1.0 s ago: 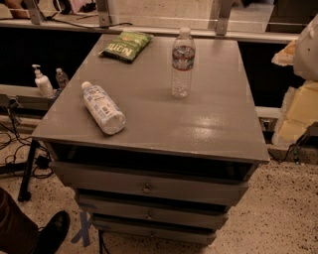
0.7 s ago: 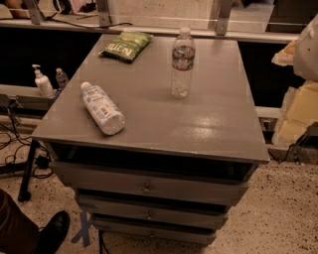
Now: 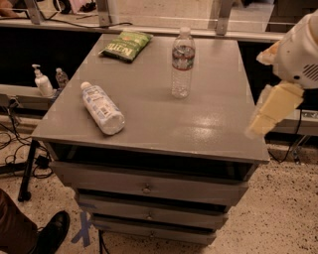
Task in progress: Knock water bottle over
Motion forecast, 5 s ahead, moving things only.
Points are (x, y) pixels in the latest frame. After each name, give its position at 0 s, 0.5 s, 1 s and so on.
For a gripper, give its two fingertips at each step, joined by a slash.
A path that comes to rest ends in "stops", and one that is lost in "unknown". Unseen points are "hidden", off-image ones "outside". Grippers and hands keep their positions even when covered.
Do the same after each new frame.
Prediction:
clear water bottle with red-trimmed label: (183, 64) (183, 64) (183, 64) (183, 64) (183, 64) (183, 64) (183, 64) (182, 64) (176, 62) (163, 60) (141, 62)
robot gripper with yellow fingers: (252, 137)/(247, 132) (217, 111)/(213, 106) (187, 90)/(184, 85) (176, 79)/(172, 74) (173, 76)/(170, 71) (170, 73)/(167, 68) (164, 68)/(162, 63) (153, 63)/(152, 59) (141, 58)/(140, 54) (131, 54)/(130, 50) (126, 53)/(125, 50)

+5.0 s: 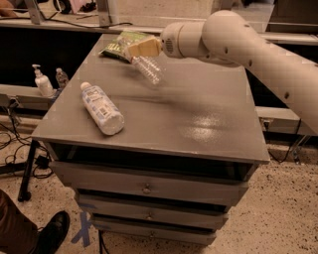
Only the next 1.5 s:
clear water bottle with red-trimmed label: (141, 62) (143, 67) (144, 70) (146, 68)
robot gripper with yellow fingers: (126, 53)/(125, 50) (130, 56)/(129, 53) (143, 58)/(142, 54) (182, 48)/(180, 44)

